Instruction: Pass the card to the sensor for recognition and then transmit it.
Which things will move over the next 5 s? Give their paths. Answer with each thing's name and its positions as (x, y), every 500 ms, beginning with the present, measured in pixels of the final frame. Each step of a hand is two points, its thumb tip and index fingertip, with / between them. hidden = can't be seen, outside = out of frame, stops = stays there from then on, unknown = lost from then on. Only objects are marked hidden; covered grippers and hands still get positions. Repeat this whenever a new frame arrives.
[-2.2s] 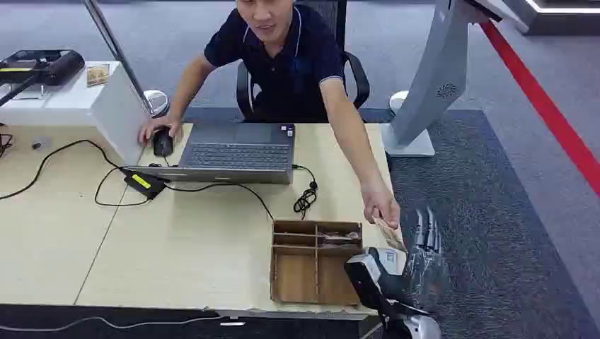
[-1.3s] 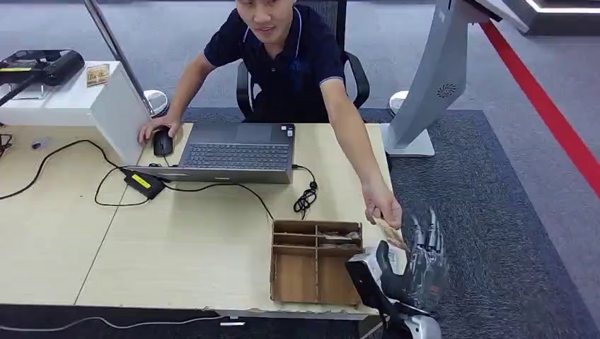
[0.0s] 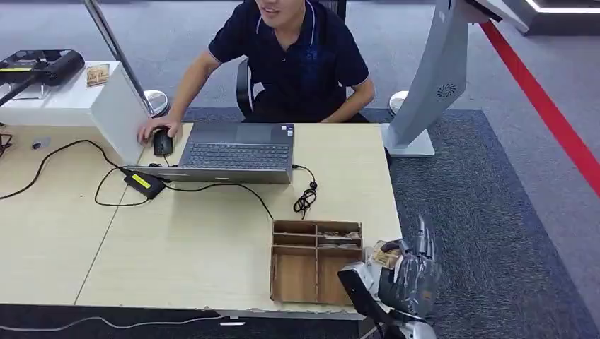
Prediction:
tan printed card: (386, 257) (387, 267) (391, 274) (391, 277) (391, 277) (389, 274) (381, 258) (382, 229) (361, 228) (347, 223) (333, 219)
human hand on the right: outside outside outside outside outside outside outside (312, 100)/(310, 106) (335, 151)/(345, 166) (323, 164)/(337, 179) (312, 177)/(330, 191)
right robot hand: (388, 263)/(382, 248) (390, 272)/(385, 259) (393, 279)/(388, 267) (393, 283)/(388, 271) (393, 283)/(388, 270) (391, 280)/(386, 267) (383, 265)/(377, 251) (386, 238)/(380, 222) (364, 236)/(358, 219) (351, 233)/(344, 215) (337, 230)/(330, 211)

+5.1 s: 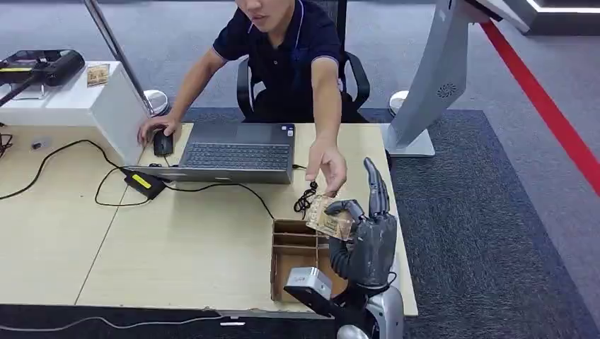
human hand on the right: (309, 180)/(328, 194) (297, 176)/(319, 201) (296, 146)/(316, 172) (314, 78)/(324, 86) (329, 23)/(332, 16) stops
right robot hand: (335, 229)/(327, 210) (328, 227)/(327, 200) (326, 232)/(335, 198) (329, 249)/(354, 207) (332, 263)/(371, 216) (333, 271)/(368, 220) (332, 273)/(365, 222) (326, 273)/(359, 220) (318, 273)/(352, 218) (313, 274)/(346, 218) (311, 276)/(343, 219)

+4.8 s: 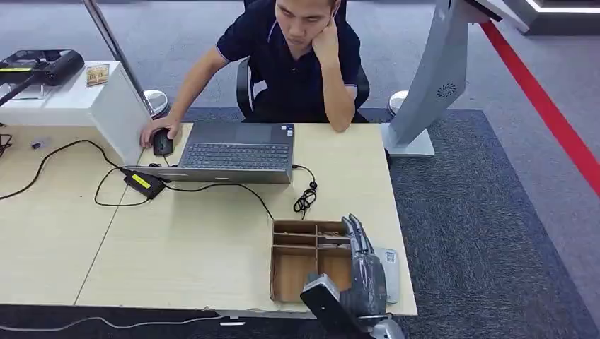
human hand on the right: (329, 23)/(333, 17) (330, 23)/(334, 17) (327, 26)/(331, 18) (323, 29)/(328, 19) (310, 34)/(317, 22) (308, 36)/(315, 27) (313, 34)/(322, 23) stops
right robot hand: (311, 275)/(344, 218) (310, 276)/(342, 219) (311, 276)/(343, 219) (311, 275)/(343, 218) (310, 274)/(341, 216) (306, 264)/(335, 208) (309, 257)/(336, 204) (316, 257)/(342, 207) (324, 259)/(350, 210) stops

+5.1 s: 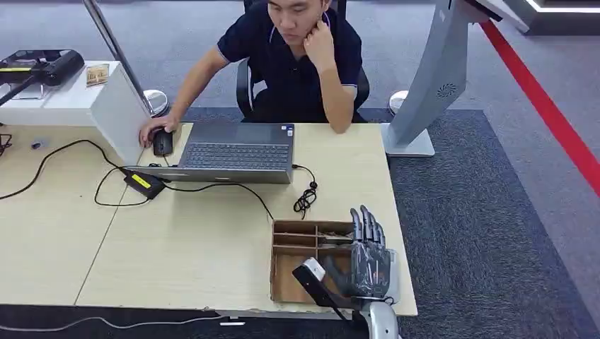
right robot hand: (328, 257)/(353, 210) (329, 254)/(354, 206) (330, 249)/(355, 200) (329, 246)/(355, 198) (330, 245)/(356, 198) (330, 245)/(356, 198) (331, 245)/(356, 198) (332, 245)/(356, 198) (333, 245)/(355, 200) (333, 244)/(354, 203) (334, 243)/(352, 206)

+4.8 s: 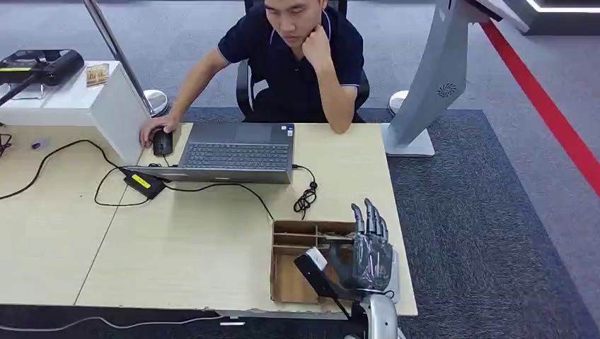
tan printed card: hidden hidden hidden hidden hidden hidden hidden hidden (414, 174) (369, 184) (372, 185)
yellow-green printed card: (338, 239) (338, 239) (338, 239) (339, 238) (340, 236) (355, 228) (571, 218) (500, 205) (429, 191) (379, 196) (380, 193)
human hand on the right: (309, 37)/(319, 26) (309, 37)/(319, 26) (309, 37)/(319, 26) (308, 37)/(318, 26) (308, 37)/(318, 25) (309, 37)/(318, 26) (336, 88)/(340, 85) (381, 125)/(379, 132) (427, 163)/(418, 178) (373, 183)/(365, 194) (376, 187)/(366, 193)
right robot hand: (334, 243)/(353, 204) (334, 243)/(350, 208) (335, 243)/(345, 216) (338, 241)/(340, 230) (342, 240)/(338, 231) (357, 235)/(353, 224) (582, 243)/(588, 231) (515, 227)/(513, 216) (448, 212)/(439, 201) (395, 212)/(385, 204) (391, 212)/(388, 201)

